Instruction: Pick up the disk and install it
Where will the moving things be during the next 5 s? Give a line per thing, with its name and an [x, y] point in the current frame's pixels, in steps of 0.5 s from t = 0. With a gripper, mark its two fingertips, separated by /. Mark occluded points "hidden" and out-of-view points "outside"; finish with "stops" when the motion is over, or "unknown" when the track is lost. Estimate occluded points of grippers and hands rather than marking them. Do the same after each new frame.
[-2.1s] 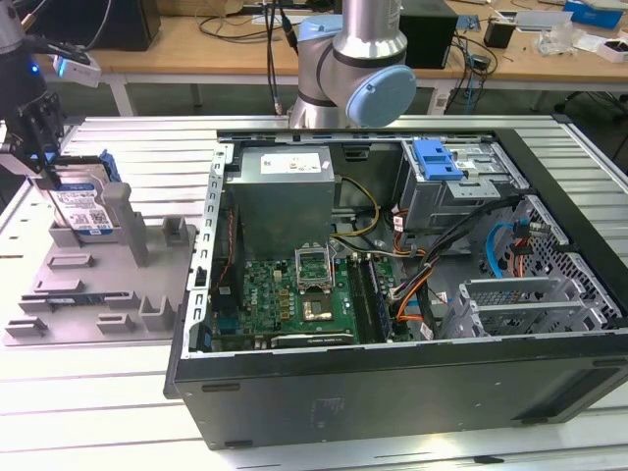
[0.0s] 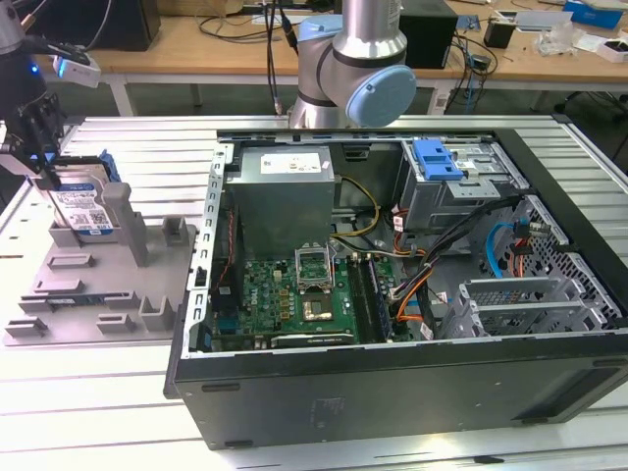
hard disk in blue caddy: [85, 201] [83, 198] [80, 195] [77, 192] [74, 188] [71, 181] [68, 174] [65, 167] [62, 159] [58, 148] [54, 135]
gripper: [53, 173]/[45, 186] [50, 171]/[42, 183] [45, 165]/[36, 177] [43, 162]/[34, 174] [42, 160]/[33, 172] [40, 156]/[31, 168] [37, 149]/[27, 161] [32, 139]/[22, 150] [27, 129]/[17, 141] [21, 116]/[10, 128] [13, 101]/[1, 112]

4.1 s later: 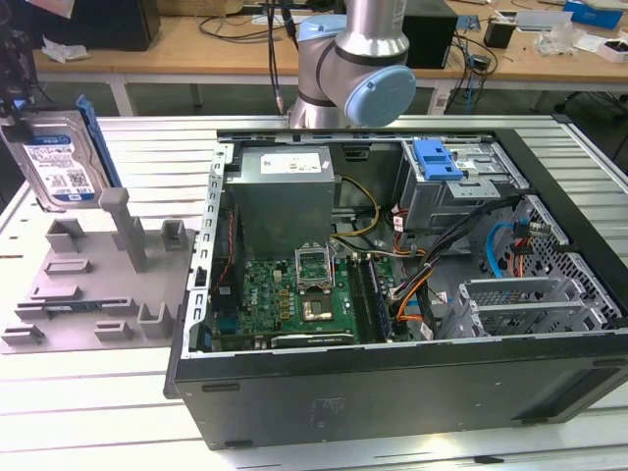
hard disk in blue caddy: [62, 158] [57, 145] [53, 132] [49, 119] [44, 107] [38, 96] [37, 93] [39, 92] [49, 89] [63, 87] [78, 90]
gripper: [26, 126]/[15, 138] [20, 114]/[8, 125] [12, 98]/outside [4, 83]/outside outside outside outside outside outside [11, 47]/outside [25, 47]/[12, 57]

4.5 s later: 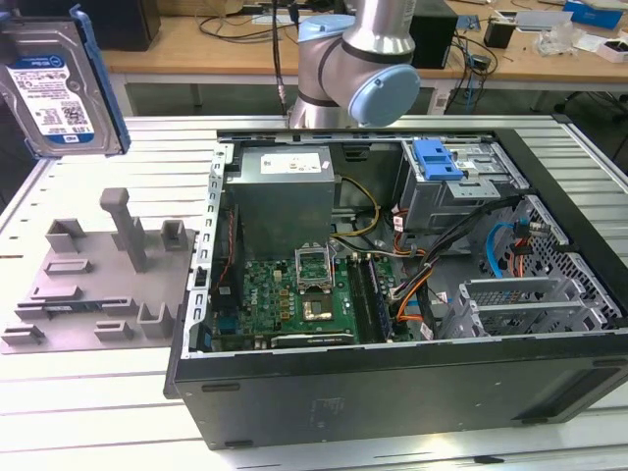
hard disk in blue caddy: [63, 87] [78, 90] [93, 95] [107, 101] [122, 108] [140, 113] [160, 119] [183, 126] [212, 133] [244, 141] [284, 151]
gripper: [11, 47]/outside [25, 47]/[12, 57] [39, 52]/[26, 63] [53, 57]/[40, 68] [71, 62]/[59, 74] [93, 69]/[82, 81] [114, 75]/[104, 88] [137, 81]/[129, 95] [168, 88]/[161, 103] [196, 95]/[191, 110] [244, 105]/[242, 122]

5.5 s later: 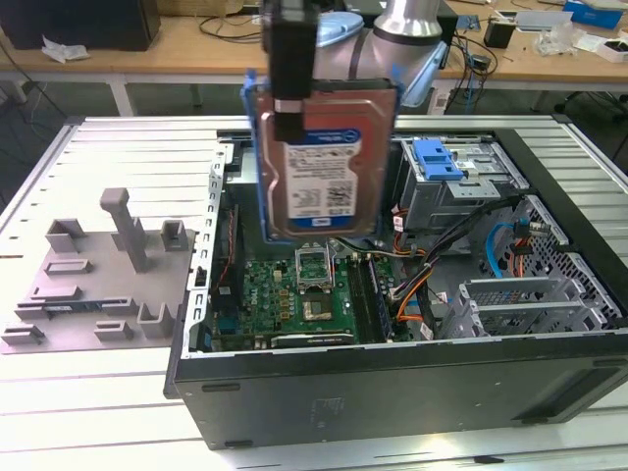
hard disk in blue caddy: [323, 160] [341, 165] [360, 170] [378, 175] [397, 180] [400, 182] [400, 182] [400, 182] [400, 182] [416, 184] [431, 186]
gripper: [278, 114]/[278, 131] [310, 121]/[313, 139] [351, 132]/[356, 151] [357, 133]/[362, 153] [357, 134]/[363, 153] [357, 134]/[363, 153] [357, 134]/[363, 153] [357, 134]/[363, 153] [357, 134]/[363, 153] [358, 135]/[364, 154] [390, 144]/[399, 165]

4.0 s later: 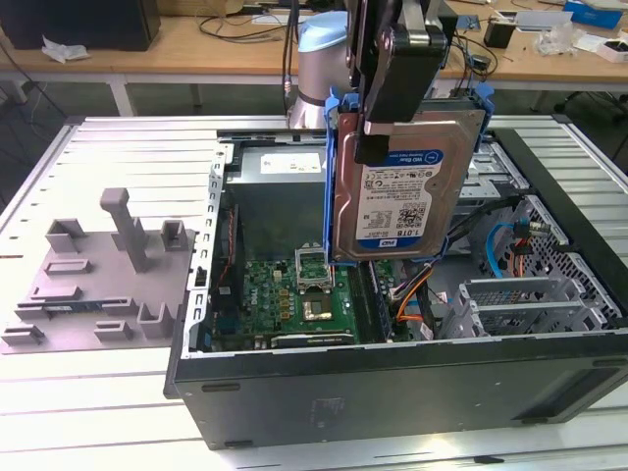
hard disk in blue caddy: [400, 182] [416, 184] [431, 186] [446, 189] [454, 191] [451, 192] [455, 193] [465, 195] [474, 196] [484, 197] [496, 199]
gripper: [357, 134]/[363, 153] [358, 135]/[364, 154] [390, 144]/[399, 165] [415, 148]/[425, 169] [413, 143]/[423, 165] [411, 143]/[420, 166] [411, 142]/[419, 165] [410, 141]/[419, 165] [412, 142]/[421, 166] [433, 146]/[443, 170] [458, 149]/[470, 174]

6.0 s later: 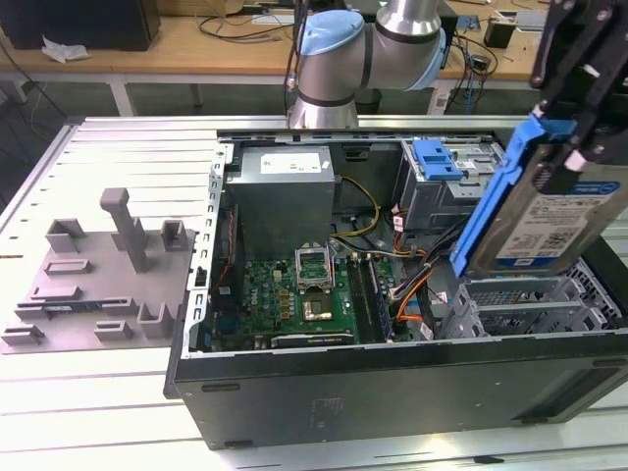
hard disk in blue caddy: [562, 205] [581, 206] [593, 207] [593, 207] [595, 208] [596, 208] [596, 208] [592, 209] [590, 211] stops
gripper: [529, 156]/[546, 181] [552, 158]/[571, 183] [566, 159]/[586, 184] [566, 159]/[586, 184] [568, 160]/[588, 185] [568, 160]/[587, 185] [567, 160]/[587, 185] [564, 162]/[584, 187] [562, 163]/[582, 189] stops

